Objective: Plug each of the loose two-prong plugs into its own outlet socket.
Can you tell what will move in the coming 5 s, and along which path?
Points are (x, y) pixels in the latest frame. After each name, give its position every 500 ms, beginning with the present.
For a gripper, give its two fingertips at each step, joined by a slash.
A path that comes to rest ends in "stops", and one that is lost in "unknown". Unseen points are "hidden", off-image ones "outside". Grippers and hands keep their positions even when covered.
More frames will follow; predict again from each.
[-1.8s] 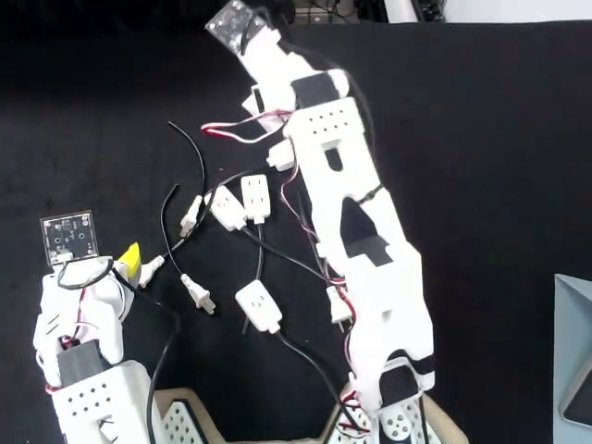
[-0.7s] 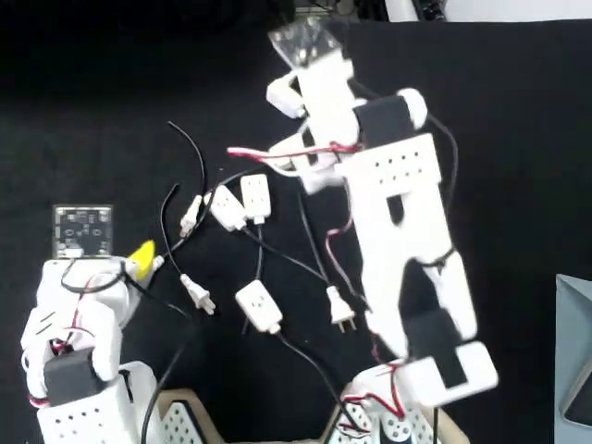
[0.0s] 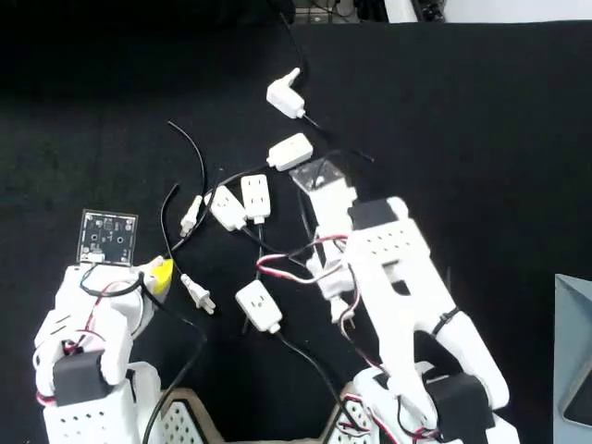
left gripper: (120, 248)/(172, 260) (129, 256)/(179, 275) (130, 257)/(179, 276) (130, 257)/(179, 276) (130, 257)/(179, 276) (132, 227)/(191, 238) (161, 209)/(222, 225) (173, 204)/(230, 223) (173, 206)/(230, 224) (148, 209)/(210, 216) (189, 250)/(244, 272)
right gripper: (350, 282)/(322, 293) (354, 302)/(329, 309) (347, 311)/(330, 318) (343, 307)/(328, 314) (341, 297)/(327, 305) (302, 256)/(290, 265) (262, 252)/(252, 262) (262, 258)/(252, 268) (278, 250)/(267, 259) (317, 224)/(304, 230) (374, 210)/(360, 213)

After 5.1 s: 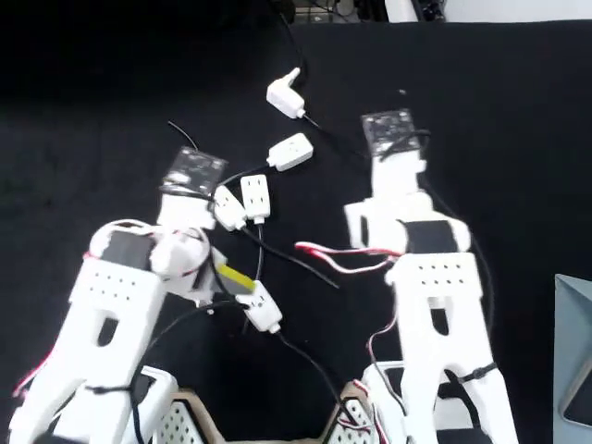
white outlet socket with black cord: (259, 306) (259, 306) (249, 302) (259, 290) (272, 279) (275, 281) (292, 293) (300, 296) hidden hidden hidden
left gripper: (201, 260)/(253, 287) (233, 279)/(283, 306) (240, 292)/(268, 307) (234, 285)/(256, 296) (228, 270)/(250, 279) (232, 248)/(262, 254) (265, 294)/(283, 304) (292, 299)/(307, 309) (296, 300)/(309, 308) (296, 303)/(307, 310) (243, 272)/(255, 277)
right gripper: (386, 208)/(372, 211) (408, 209)/(394, 210) (407, 209)/(393, 210) (407, 209)/(393, 210) (407, 209)/(393, 210) (413, 209)/(400, 210) (445, 213)/(431, 211) (456, 216)/(442, 214) (457, 216)/(443, 214) (457, 216)/(443, 214) (450, 215)/(436, 213)

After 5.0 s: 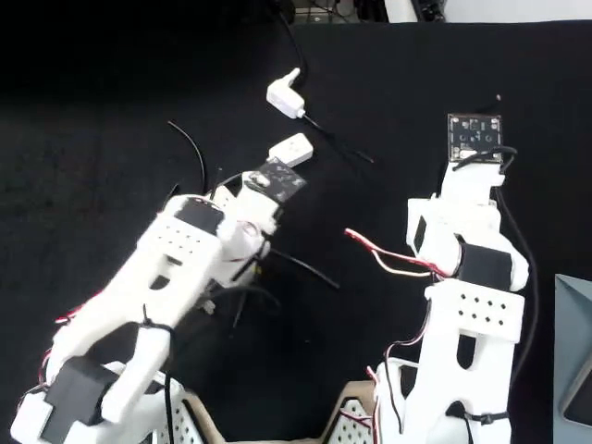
left gripper: (243, 272)/(255, 277) (231, 279)/(244, 284) (199, 270)/(212, 272) (167, 260)/(180, 260) (157, 260)/(169, 259) stops
right gripper: (450, 215)/(436, 213) (417, 214)/(403, 216) (354, 228)/(342, 233) (290, 242)/(280, 251) (244, 250)/(234, 259) (250, 252)/(240, 261) (243, 250)/(233, 259) (240, 252)/(230, 261) (241, 253)/(231, 262) (243, 256)/(232, 264) (245, 258)/(233, 265)

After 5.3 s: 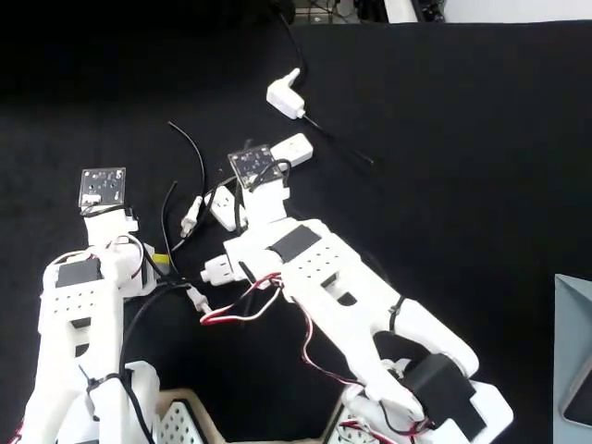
white outlet socket with black cord: (225, 268) (222, 267) (223, 268) (223, 269) (227, 278) (228, 280) (228, 278) (227, 280) (223, 283) (217, 287) (214, 298)
white two-prong plug with black cord: (196, 298) (195, 299) (196, 300) (196, 300) (197, 304) (197, 306) (198, 304) (197, 306) (194, 309) (187, 312) (184, 320)
right gripper: (245, 258)/(232, 264) (241, 258)/(228, 263) (241, 258)/(228, 264) (241, 258)/(228, 265) (248, 268)/(235, 274) (255, 266)/(242, 272) (265, 262)/(252, 267) (259, 270)/(246, 275) (247, 273)/(234, 278) (236, 278)/(223, 284) (231, 286)/(220, 294)

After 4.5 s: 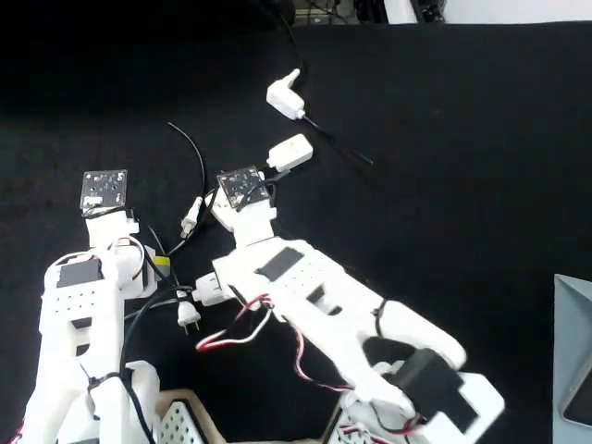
white two-prong plug with black cord: hidden hidden hidden hidden (231, 280) (234, 273) hidden hidden hidden (247, 70) (252, 74)
white outlet socket with black cord: (217, 287) (214, 298) (215, 300) (220, 297) (225, 295) (227, 287) hidden hidden hidden (227, 84) (231, 85)
white two-prong plug with black cord: (187, 312) (184, 320) stops
left gripper: (158, 262)/(170, 262) (156, 262)/(173, 262) (153, 256)/(181, 262) (172, 267)/(203, 279) (205, 292)/(232, 309) (216, 298)/(230, 304) (195, 222)/(209, 227) (194, 144)/(208, 147) (194, 102)/(213, 106) (188, 91)/(216, 99) (157, 110)/(187, 117)
right gripper: (236, 278)/(223, 284) (231, 286)/(220, 294) (243, 278)/(226, 289) (285, 270)/(261, 282) (341, 271)/(312, 279) (341, 275)/(312, 283) (341, 275)/(312, 283) (341, 275)/(312, 284) (342, 277)/(312, 285) (343, 277)/(313, 286) (342, 253)/(311, 262)

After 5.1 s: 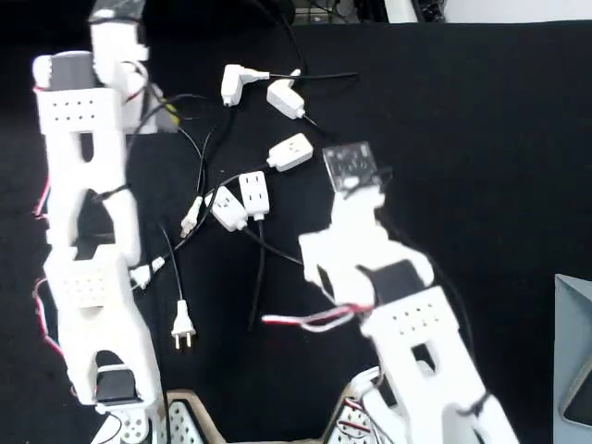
white two-prong plug with black cord: (191, 216) (191, 216) (191, 216) (191, 216) (189, 216) (188, 214) (188, 210) (190, 218) (205, 242) (222, 268) (240, 295)
left gripper: (149, 115)/(179, 122) (107, 142)/(137, 148) (82, 177)/(111, 182) (73, 192)/(102, 197) (73, 192)/(102, 198) (72, 194)/(100, 199) (69, 197)/(98, 200) (61, 216)/(89, 210) (77, 235)/(102, 229) (99, 255)/(120, 250) (120, 274)/(139, 271)
right gripper: (341, 247)/(311, 256) (253, 214)/(227, 219) (216, 214)/(190, 218) (197, 216)/(173, 222) (192, 218)/(175, 222) (192, 212)/(179, 216) (192, 204)/(179, 209) (194, 211)/(182, 218) (208, 234)/(196, 241) (225, 260)/(213, 268) (242, 286)/(231, 294)

